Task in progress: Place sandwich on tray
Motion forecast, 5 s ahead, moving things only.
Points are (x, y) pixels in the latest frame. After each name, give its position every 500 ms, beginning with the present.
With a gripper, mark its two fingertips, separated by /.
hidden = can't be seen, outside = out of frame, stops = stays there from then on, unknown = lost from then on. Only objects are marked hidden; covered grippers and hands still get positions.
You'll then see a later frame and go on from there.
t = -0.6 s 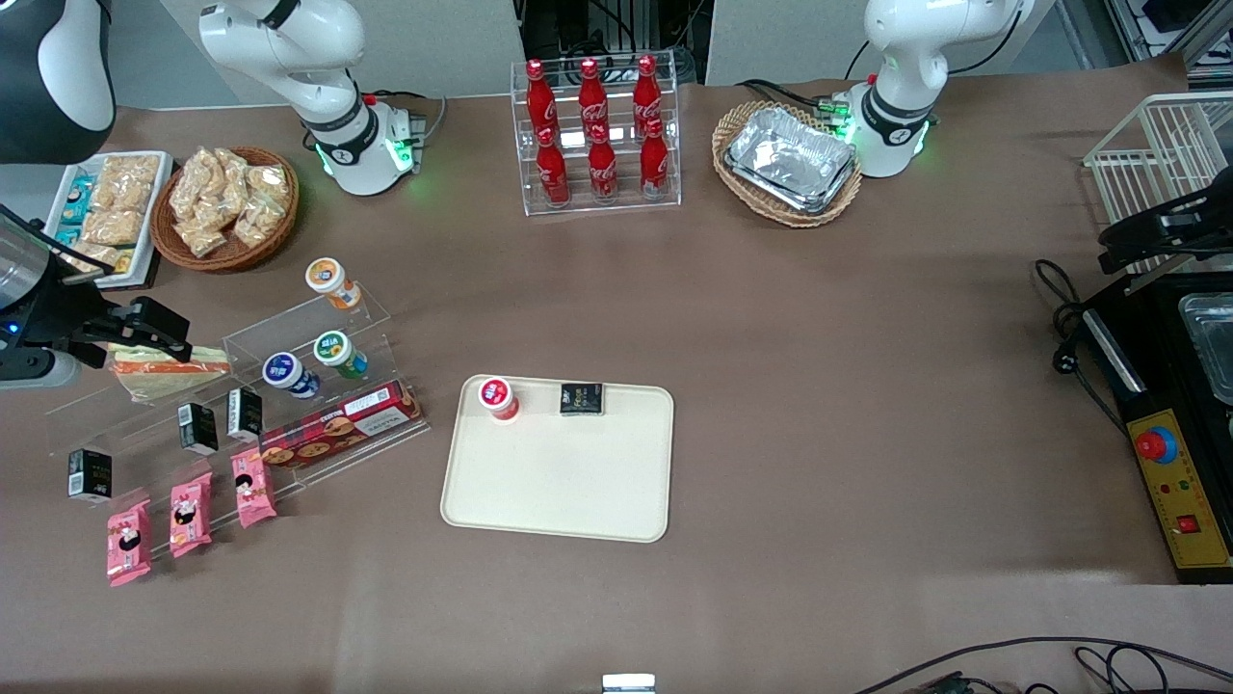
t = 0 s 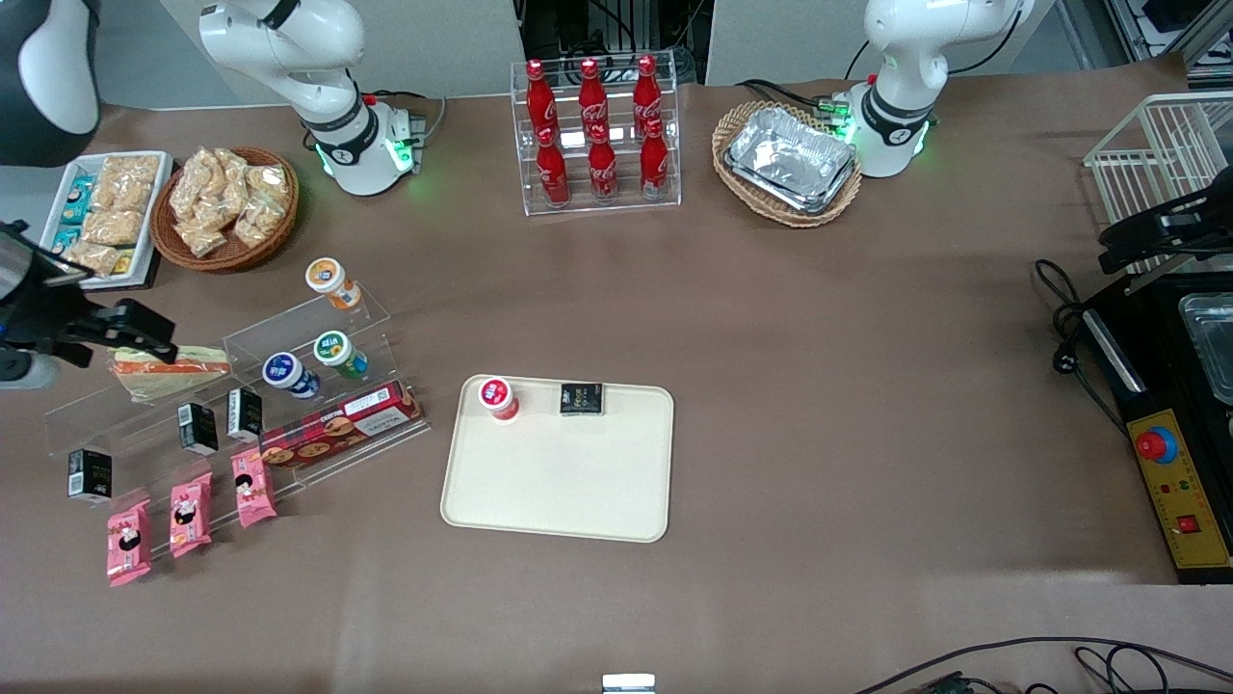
wrapped sandwich: (168, 368) (168, 368) (168, 368) (168, 368) (168, 368) (168, 368) (168, 368) (169, 370) (155, 374) (181, 382) (292, 406)
gripper: (99, 358)/(176, 355) (51, 316)/(109, 347) (22, 278)/(52, 330) (20, 292)/(39, 345) (61, 320)/(71, 372) (103, 341)/(108, 390) (141, 346)/(144, 393) (153, 358)/(155, 388) (135, 367)/(137, 387) (139, 377)/(142, 390) (290, 403)/(292, 415)

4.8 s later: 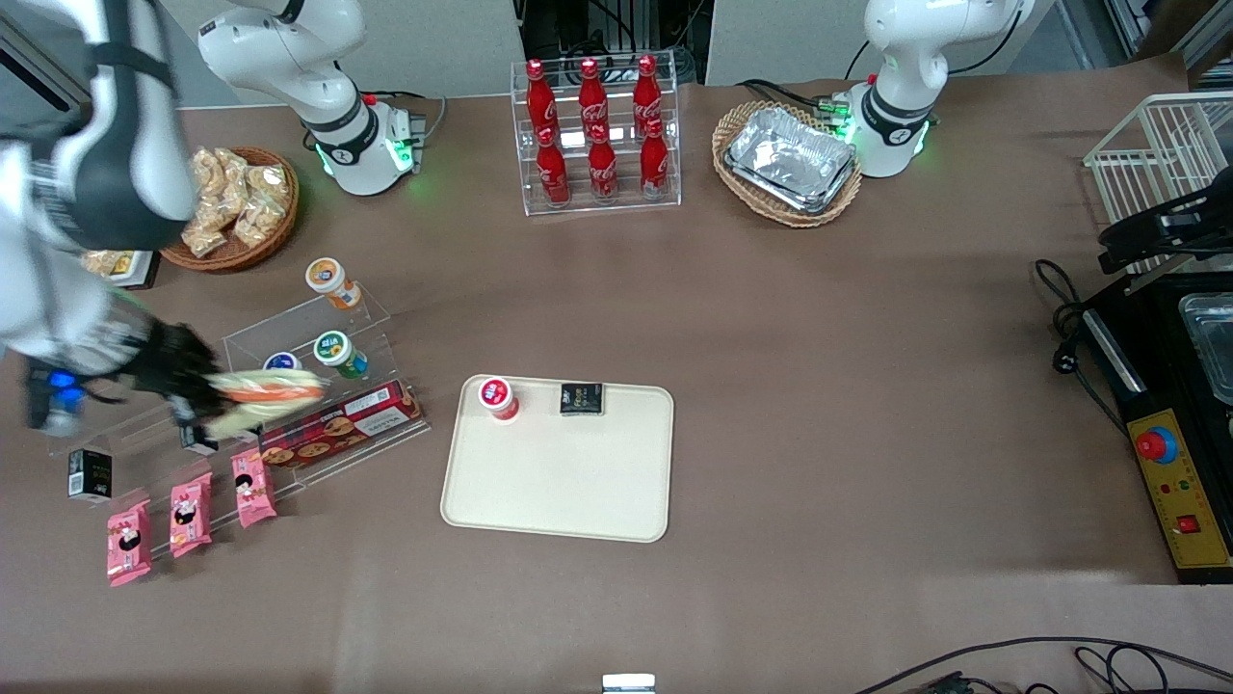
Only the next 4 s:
wrapped sandwich: (260, 397) (359, 426) (457, 455) (544, 481) stops
gripper: (229, 393)/(231, 405) (397, 437)/(399, 450) (495, 462)/(496, 473) (532, 473)/(532, 483) (530, 472)/(530, 502) (519, 459)/(525, 510) (438, 422)/(466, 472) (345, 356)/(395, 396) (258, 343)/(322, 366)

